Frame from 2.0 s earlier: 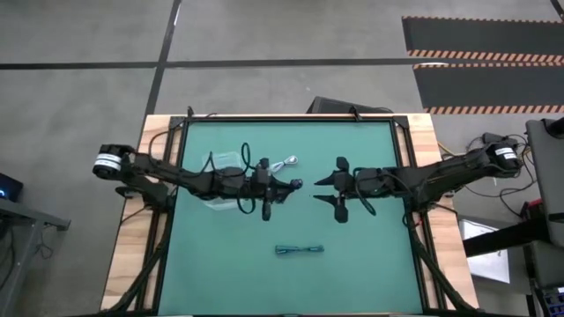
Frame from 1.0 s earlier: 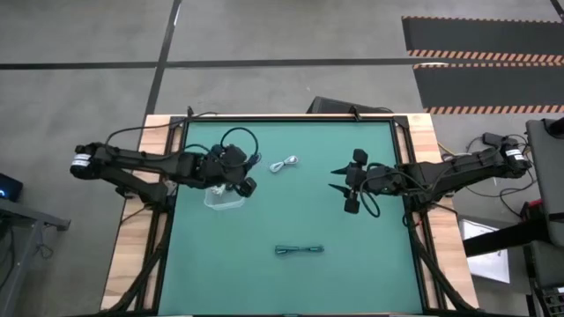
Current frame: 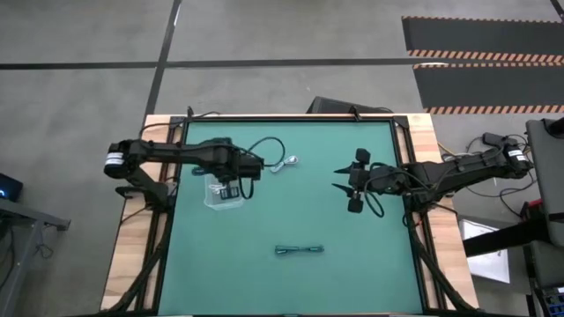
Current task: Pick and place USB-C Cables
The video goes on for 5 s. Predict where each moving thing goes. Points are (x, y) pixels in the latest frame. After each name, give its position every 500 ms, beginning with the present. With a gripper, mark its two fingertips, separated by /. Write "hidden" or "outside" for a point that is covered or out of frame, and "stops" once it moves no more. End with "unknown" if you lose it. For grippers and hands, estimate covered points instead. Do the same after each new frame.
robot's left gripper: (229, 169)/(229, 170) (227, 186)/(226, 187) (229, 188)/(229, 189) (231, 185)/(230, 186) (230, 186)/(229, 186) (232, 184)/(231, 185) (231, 185)/(231, 186) (231, 182)/(230, 182) (232, 180)/(229, 183) (236, 176)/(234, 180) (252, 172)/(250, 176)

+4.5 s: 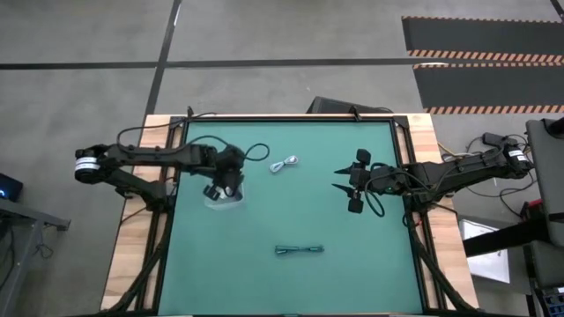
robot's left gripper: (236, 176)/(234, 180) (252, 172)/(250, 176) (283, 162)/(283, 167) (295, 168)/(295, 172) (302, 170)/(303, 175) (297, 168)/(298, 173) (292, 165)/(294, 169) (289, 162)/(292, 169) (286, 156)/(290, 166) stops
robot's right gripper: (333, 183)/(334, 174) (333, 183)/(334, 174) (332, 186)/(333, 176) (341, 185)/(342, 175) (346, 186)/(347, 175) stops

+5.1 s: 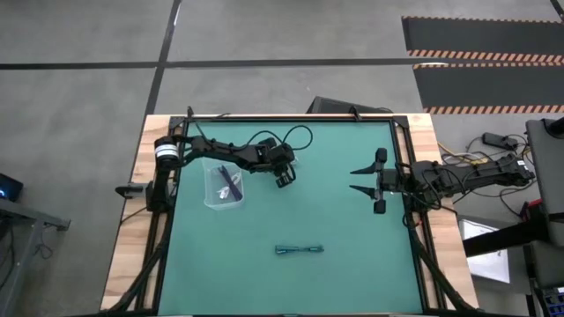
white bundled cable: (285, 164) (285, 164) (287, 163) (278, 167) (263, 169) hidden (223, 166) (224, 165) (223, 167) stops
robot's left gripper: (286, 162)/(287, 164) (286, 162)/(286, 163) (291, 161)/(291, 162) (281, 167)/(281, 168) (251, 170)/(252, 171) (232, 165)/(233, 167) (224, 161)/(224, 162) (222, 159)/(222, 160) (224, 165)/(224, 166) stops

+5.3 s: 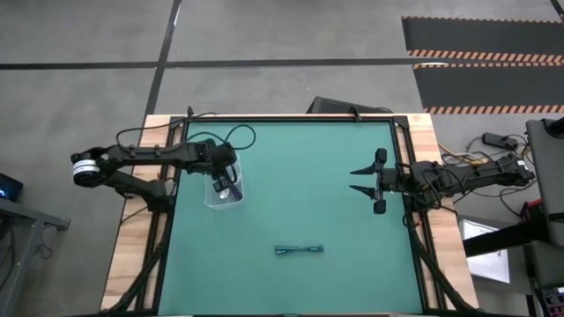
robot's left gripper: (224, 166)/(225, 168) (223, 165)/(224, 167) (223, 165)/(224, 167) (223, 165)/(224, 167) (223, 163)/(225, 169) (228, 159)/(231, 165) (243, 167)/(245, 173) (264, 187)/(266, 194) (268, 201)/(269, 208) (272, 211)/(272, 218) (272, 214)/(273, 222)
robot's right gripper: (350, 185)/(351, 174) (350, 185)/(351, 174) (350, 185)/(351, 174) (350, 185)/(351, 175) (350, 185)/(351, 175) (350, 185)/(351, 174) (350, 184)/(351, 174) (339, 199)/(338, 189) (318, 222)/(316, 211) (307, 244)/(305, 235) (305, 255)/(304, 246)

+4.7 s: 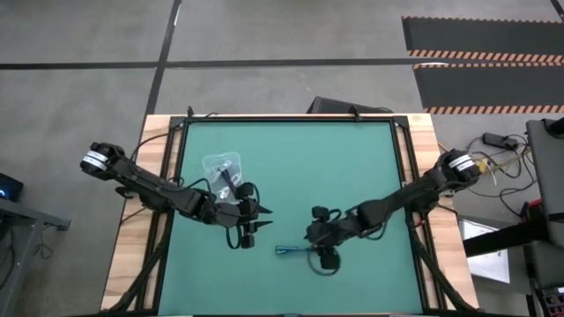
teal bundled cable: (299, 249) (299, 249) (299, 249) (299, 249) (297, 247) (296, 240) (294, 226) (292, 219) (291, 218) (291, 217) (288, 210)
robot's left gripper: (272, 214)/(273, 222) (272, 214)/(273, 222) (272, 214)/(273, 222) (272, 214)/(273, 222) (273, 214)/(273, 222) (274, 209)/(274, 217) (285, 211)/(285, 220) (294, 214)/(295, 223) (296, 215)/(296, 219) (296, 215)/(296, 217) (294, 209)/(294, 211)
robot's right gripper: (306, 250)/(305, 240) (304, 255)/(304, 245) (304, 253)/(303, 246) (304, 250)/(304, 249) (303, 246)/(303, 246) (298, 241)/(298, 241) (297, 221)/(297, 220) (295, 217)/(295, 217) (295, 216)/(295, 216) (295, 217)/(295, 214) (300, 211)/(300, 200)

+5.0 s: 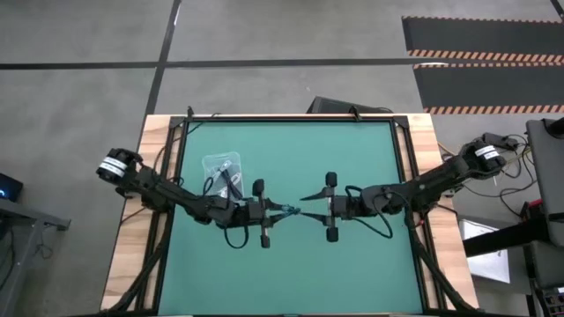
teal bundled cable: (288, 210) (267, 191) (243, 177) (223, 180) (220, 182) (220, 179) (219, 180) (220, 179) (221, 179) stops
robot's left gripper: (294, 209)/(294, 211) (274, 189)/(274, 191) (246, 178)/(246, 179) (226, 180)/(226, 181) (225, 180)/(225, 181) (226, 174)/(227, 174) stops
robot's right gripper: (300, 211)/(300, 200) (315, 193)/(316, 185) (317, 190)/(319, 182) stops

